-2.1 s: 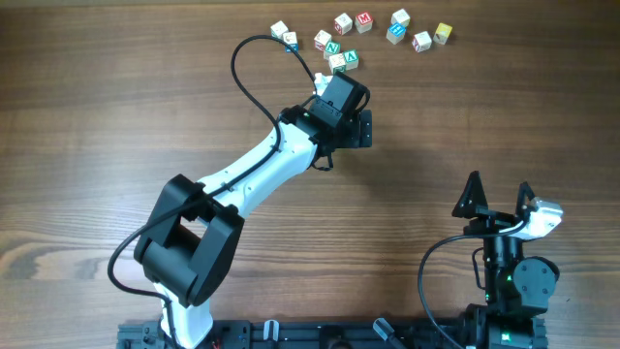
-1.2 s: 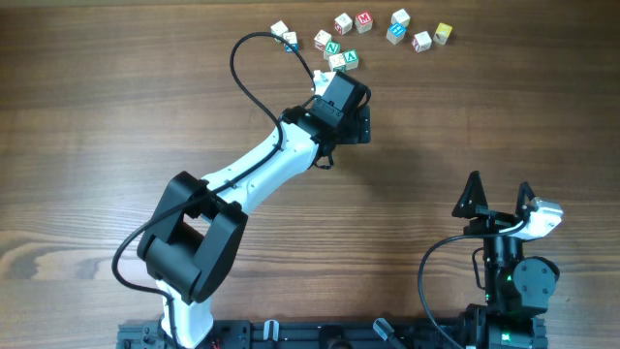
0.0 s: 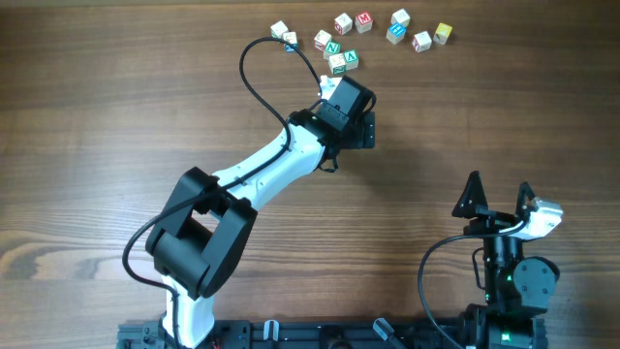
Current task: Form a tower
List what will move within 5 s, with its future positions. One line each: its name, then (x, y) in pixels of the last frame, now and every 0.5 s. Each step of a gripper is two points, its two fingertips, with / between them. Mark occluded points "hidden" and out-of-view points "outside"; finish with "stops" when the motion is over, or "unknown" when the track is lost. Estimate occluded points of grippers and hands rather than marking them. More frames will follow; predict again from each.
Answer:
robot's left gripper: (322, 128)/(366, 128) (322, 128)/(366, 128) (323, 128)/(367, 128) (323, 128)/(367, 128) (323, 128)/(367, 129) (323, 129)/(367, 129) (324, 129)/(368, 129) (300, 118)/(346, 115) (161, 139)/(221, 119) (138, 193)/(195, 165) (149, 190)/(201, 160)
robot's right gripper: (475, 173)/(522, 182) (475, 173)/(522, 182) (475, 173)/(522, 182) (475, 173)/(522, 182) (475, 173)/(522, 182) (475, 173)/(522, 182) (475, 173)/(522, 182) (475, 173)/(522, 182) (475, 173)/(522, 183) (478, 169)/(506, 182) (458, 163)/(496, 155)

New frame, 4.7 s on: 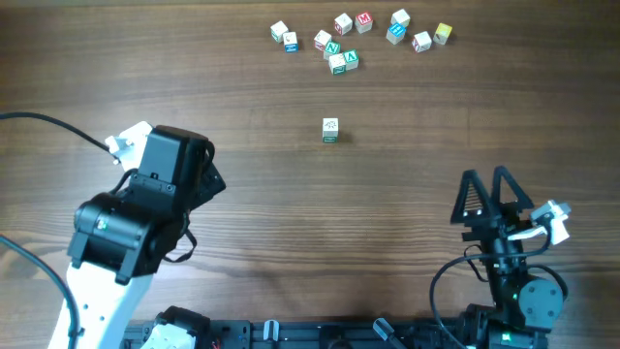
robot's right gripper: (467, 172)/(497, 167) (454, 137)/(495, 133) (450, 103)/(489, 108) (453, 79)/(492, 84) (400, 54)/(440, 56) (399, 63)/(441, 67) (401, 72)/(442, 76) (400, 76)/(442, 81) stops

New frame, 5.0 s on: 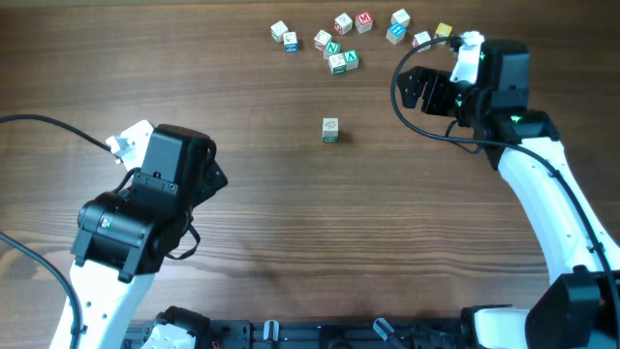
robot's right gripper: (400, 79)/(441, 84) (400, 80)/(441, 86) (399, 88)/(440, 95) (401, 87)/(442, 94) (406, 77)/(449, 84) (396, 53)/(437, 60) (372, 25)/(411, 29) (401, 28)/(436, 31) (399, 43)/(426, 45) (410, 46)/(420, 46) (424, 46)/(435, 46)

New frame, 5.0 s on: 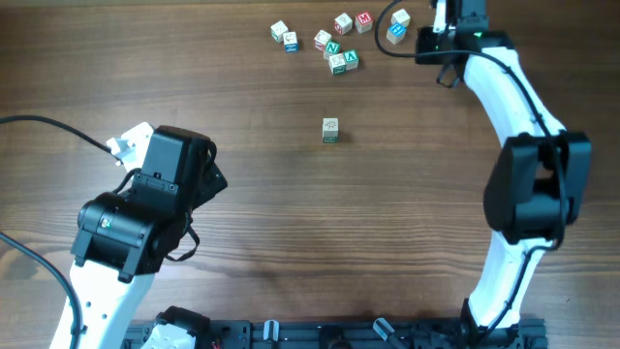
robot's right gripper: (424, 46)/(435, 46) (419, 89)/(430, 90) (407, 86)/(421, 88) (377, 25)/(417, 29) (374, 37)/(404, 48) (389, 49)/(401, 54) (400, 40)/(414, 42) (355, 85)/(369, 85) (336, 110)/(349, 109) (321, 114)/(334, 112) (323, 112)/(336, 112)

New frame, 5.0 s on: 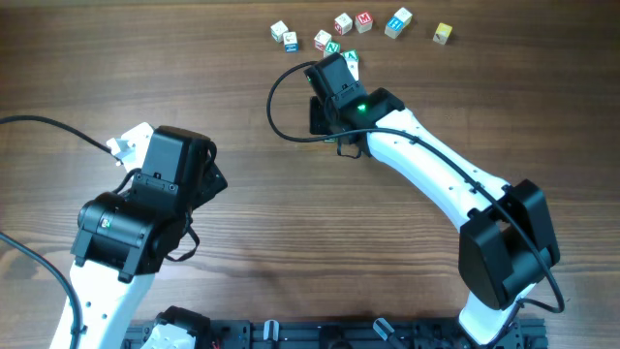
robot's right gripper: (323, 112)/(336, 112) (327, 119)/(340, 119) (327, 116)/(340, 116) (329, 122)/(342, 122) (327, 121)/(340, 120) (325, 122)/(338, 121) (325, 123)/(338, 122) (326, 124)/(339, 123) (321, 124)/(344, 123) (309, 132)/(353, 128) (307, 120)/(351, 115)

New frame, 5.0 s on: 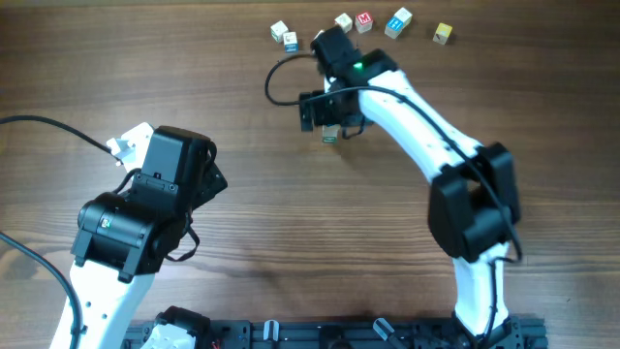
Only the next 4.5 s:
white block with green letter: (330, 130) (330, 130) hidden hidden (366, 125) (373, 128) (376, 135) stops
white block with red letter: (330, 124) hidden hidden hidden hidden hidden hidden hidden hidden (375, 129)
robot's right gripper: (307, 124)/(350, 120) (309, 134)/(346, 130) (321, 137)/(339, 135) (326, 135)/(337, 135) (363, 128)/(375, 128) (369, 132)/(381, 132) (372, 142)/(383, 143) (370, 140)/(382, 141) (368, 139)/(388, 140) (367, 132)/(391, 134)

